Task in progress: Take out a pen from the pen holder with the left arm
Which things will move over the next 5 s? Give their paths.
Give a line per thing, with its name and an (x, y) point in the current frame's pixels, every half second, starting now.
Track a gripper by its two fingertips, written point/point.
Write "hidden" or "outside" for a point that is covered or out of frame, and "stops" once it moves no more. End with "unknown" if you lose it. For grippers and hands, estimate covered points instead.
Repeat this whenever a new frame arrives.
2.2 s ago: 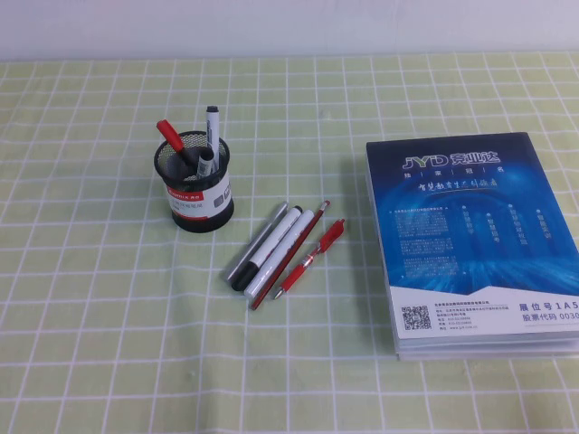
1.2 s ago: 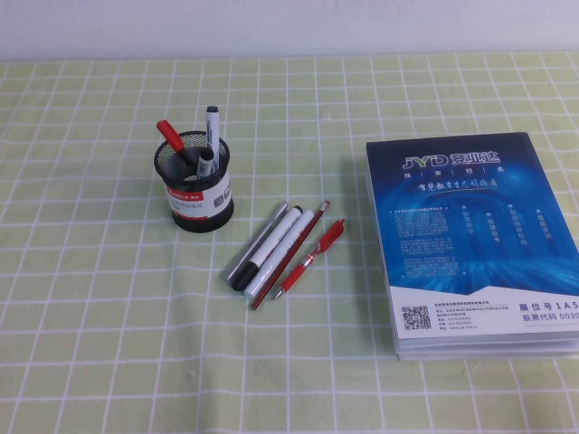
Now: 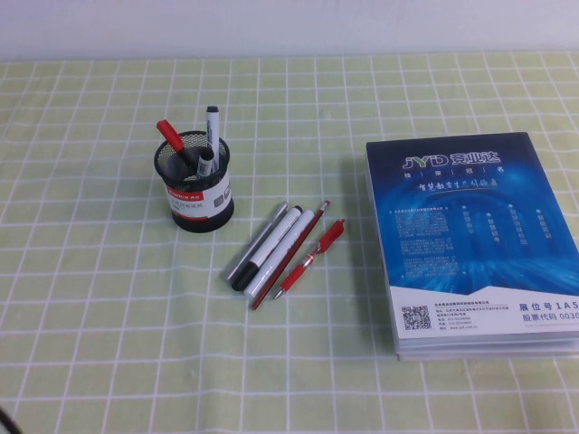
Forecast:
robot's left gripper: outside (1, 204)/(1, 204) (80, 188)/(80, 188) (146, 179)/(179, 188) (185, 151)/(230, 166) (194, 144)/(229, 155) (204, 147)/(225, 155) (214, 149)/(215, 149) (200, 143)/(227, 154) (205, 128)/(235, 139) (215, 141)/(243, 153)

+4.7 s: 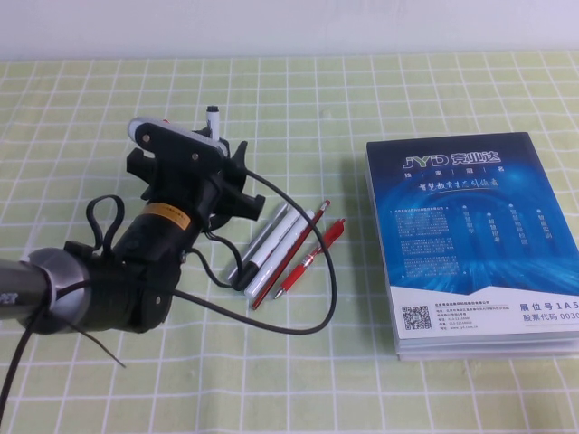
white marker with black cap: (210, 177) hidden hidden hidden hidden (175, 136) (171, 248) (205, 250) (225, 241) (228, 237) (237, 242)
robot's left gripper: (210, 137)/(239, 149) (217, 137)/(244, 150) (224, 139)/(237, 147) (225, 137)/(234, 142) (209, 83)/(219, 88) (175, 73)/(187, 77) (191, 165)/(202, 168) (243, 194)/(251, 198) (269, 193)/(276, 197) (268, 186)/(281, 194) (273, 162)/(287, 172)

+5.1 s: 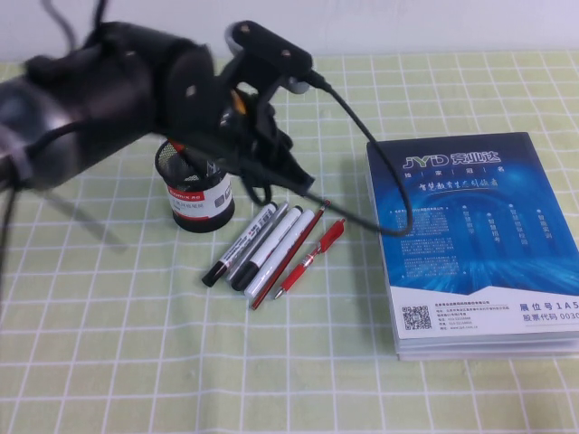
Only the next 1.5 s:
robot's left gripper: (271, 161)/(279, 166) (179, 212)/(179, 213) (146, 281)/(146, 281) (48, 249)/(48, 249)

